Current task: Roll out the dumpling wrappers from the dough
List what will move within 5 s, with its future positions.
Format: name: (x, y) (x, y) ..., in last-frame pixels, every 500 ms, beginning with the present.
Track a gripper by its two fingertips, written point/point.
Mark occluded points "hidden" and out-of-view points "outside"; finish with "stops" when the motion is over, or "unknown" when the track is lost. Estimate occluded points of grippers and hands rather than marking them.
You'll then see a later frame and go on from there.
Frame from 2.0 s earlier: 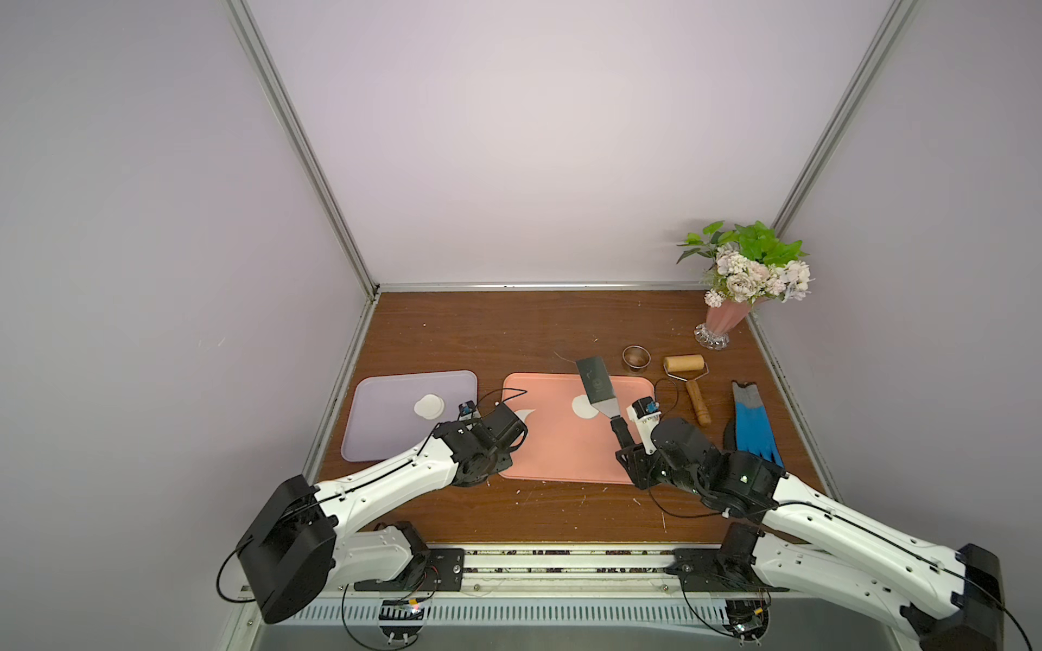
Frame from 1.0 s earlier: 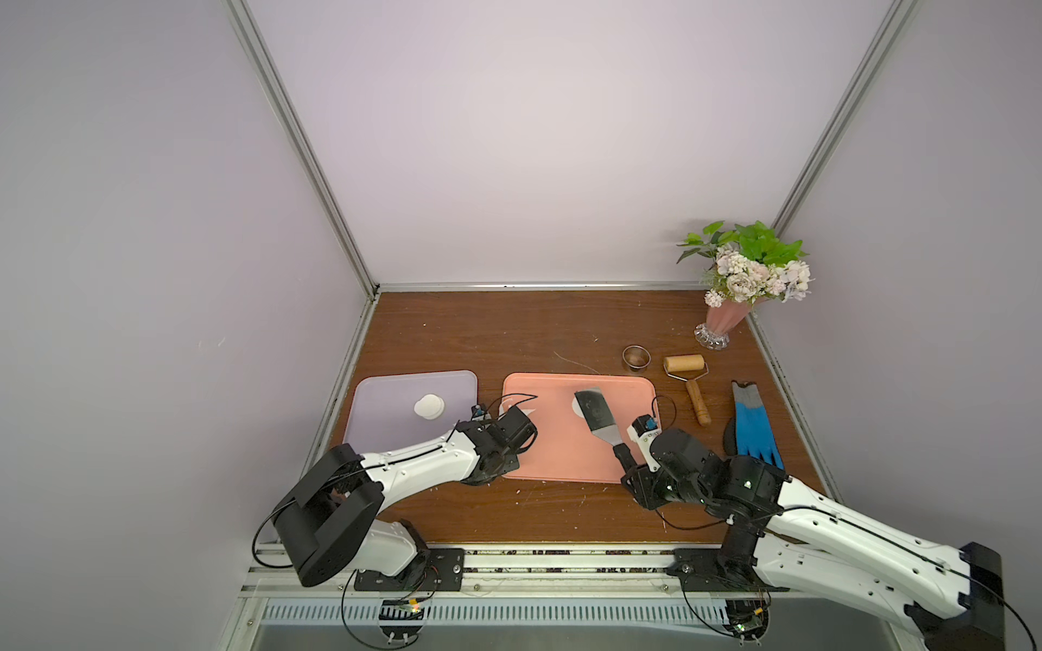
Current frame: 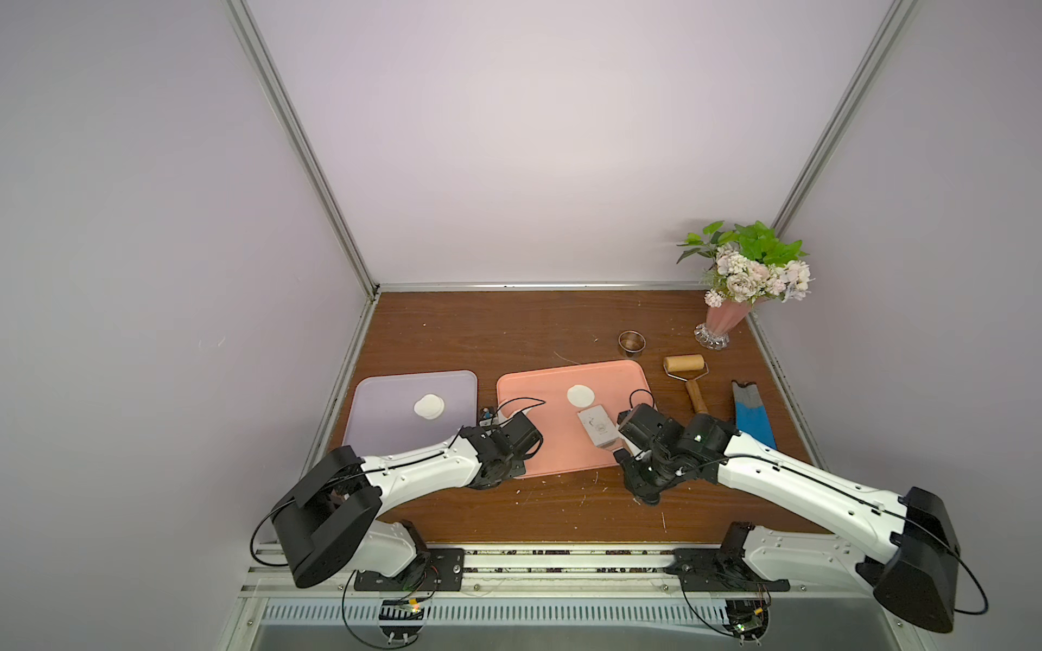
metal spatula with black handle: (615, 449) (619, 449) (614, 441) (610, 433) (605, 426) (602, 421) (598, 415) (600, 407) (603, 400) (573, 393) (521, 391)
round white dumpling wrapper: (580, 395) (580, 395) (580, 395) (577, 389) (575, 383) (575, 380) (576, 379) (578, 370) (579, 360) (542, 356) (484, 363)
robot's left gripper: (506, 467)/(506, 467) (506, 467)/(506, 467) (506, 467)/(506, 467) (506, 467)/(506, 467) (507, 467)/(507, 467) (507, 467)/(507, 467) (507, 468)/(507, 467) (507, 467)/(507, 467) (506, 464)/(521, 461) (449, 431)/(478, 415) (372, 412)/(403, 385)
robot's right gripper: (628, 484)/(641, 479) (633, 484)/(646, 479) (628, 476)/(640, 472) (625, 469)/(637, 465) (619, 461)/(631, 457) (614, 453)/(626, 450) (609, 449)/(621, 446) (611, 446)/(623, 442) (615, 439)/(627, 435) (596, 419)/(607, 414) (547, 423)/(556, 414)

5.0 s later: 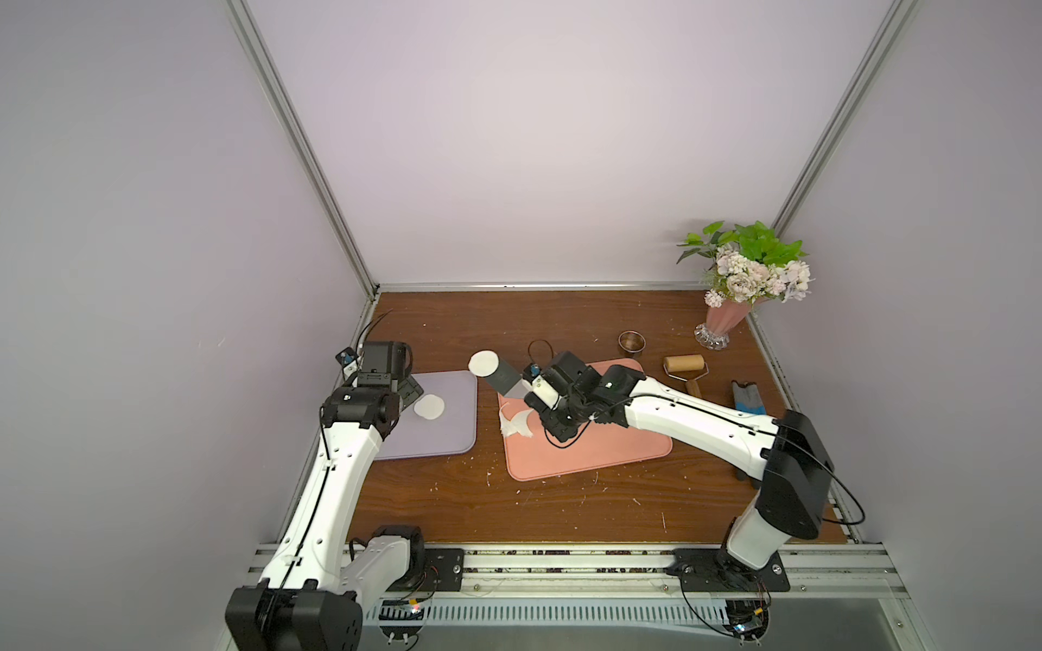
metal spatula with black handle: (521, 391) (469, 407) (464, 414) (464, 415) (466, 413) (469, 407) (466, 410) (469, 409) (489, 395) (534, 370) (616, 372)
round white dumpling wrapper: (484, 363) (432, 390) (432, 399) (433, 400) (430, 400) (431, 391) (424, 401) (426, 405) (429, 406) hidden hidden
robot's left gripper: (372, 412)/(403, 385) (354, 416)/(386, 387) (348, 419)/(381, 389) (351, 422)/(383, 393) (351, 422)/(383, 393) (354, 422)/(385, 393) (354, 422)/(385, 393) (354, 423)/(385, 394) (355, 423)/(386, 394) (380, 421)/(415, 391) (458, 411)/(497, 394)
robot's right gripper: (547, 423)/(556, 414) (502, 434)/(509, 421) (499, 433)/(505, 420) (497, 435)/(501, 422) (499, 430)/(502, 417) (501, 420)/(503, 408) (495, 428)/(497, 414) (501, 423)/(503, 411) (514, 408)/(516, 396) (554, 392)/(562, 380) (632, 410)/(645, 404)

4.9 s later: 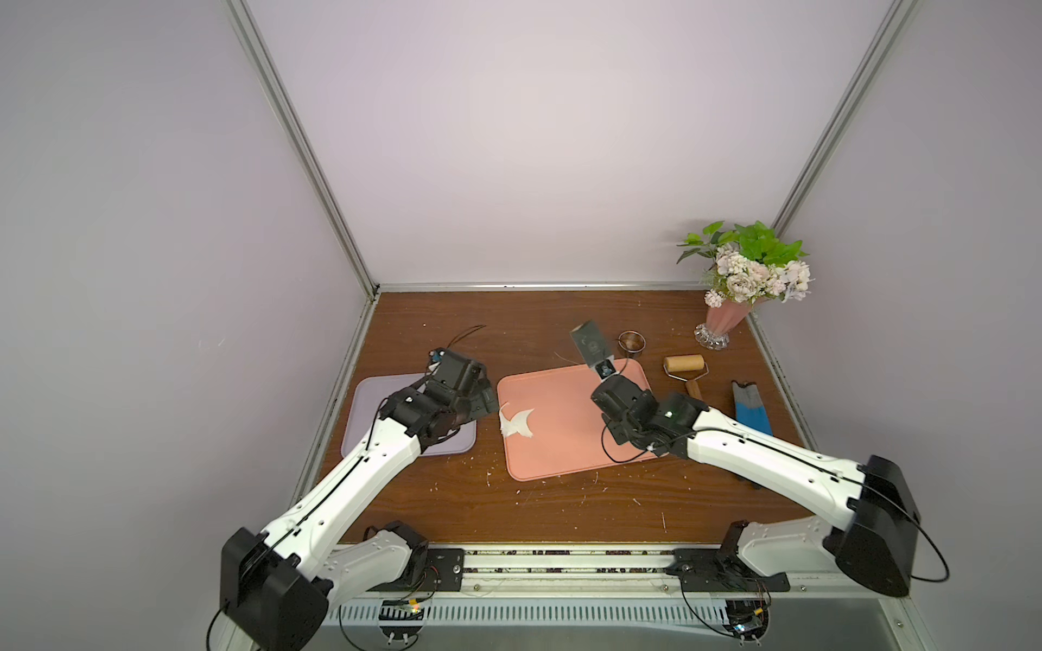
metal spatula with black handle: (606, 368) (679, 399) (684, 426) (692, 427) (692, 429) (682, 433) stops
robot's left gripper: (449, 412)/(487, 393) (490, 412)/(529, 399) (494, 423)/(532, 410) (496, 425)/(533, 412) (496, 424)/(532, 411) (488, 413)/(526, 400) (407, 380)/(447, 361) (387, 392)/(427, 379) (397, 389)/(436, 380) stops
robot's right gripper: (620, 407)/(632, 400) (673, 437)/(688, 438) (673, 458)/(687, 461) (677, 460)/(691, 465) (676, 460)/(695, 468) (669, 436)/(697, 448) (683, 368)/(723, 384) (717, 387)/(759, 405) (701, 390)/(741, 401) (689, 376)/(729, 381) (687, 378)/(728, 383)

